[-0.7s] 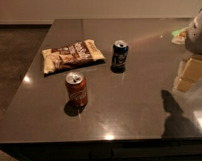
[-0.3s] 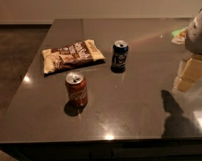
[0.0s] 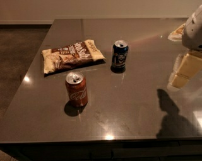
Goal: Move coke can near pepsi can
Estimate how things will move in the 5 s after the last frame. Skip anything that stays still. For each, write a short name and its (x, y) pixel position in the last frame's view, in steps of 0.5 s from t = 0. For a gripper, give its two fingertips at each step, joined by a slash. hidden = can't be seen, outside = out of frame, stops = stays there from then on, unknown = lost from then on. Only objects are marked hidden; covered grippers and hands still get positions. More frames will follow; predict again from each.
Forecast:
red coke can: (77, 89) (77, 89) (77, 89) (77, 89) (77, 89) (77, 89) (77, 89) (77, 88) (81, 79) (87, 67) (92, 54)
robot gripper: (172, 89)/(169, 38) (143, 85)/(144, 35) (119, 89)/(120, 40) (100, 97)/(99, 49) (87, 105)/(87, 57) (78, 108)/(79, 61) (74, 102)/(77, 68) (71, 94)/(76, 73) (76, 84)/(81, 62) (83, 72)/(86, 48) (89, 60)/(90, 33)

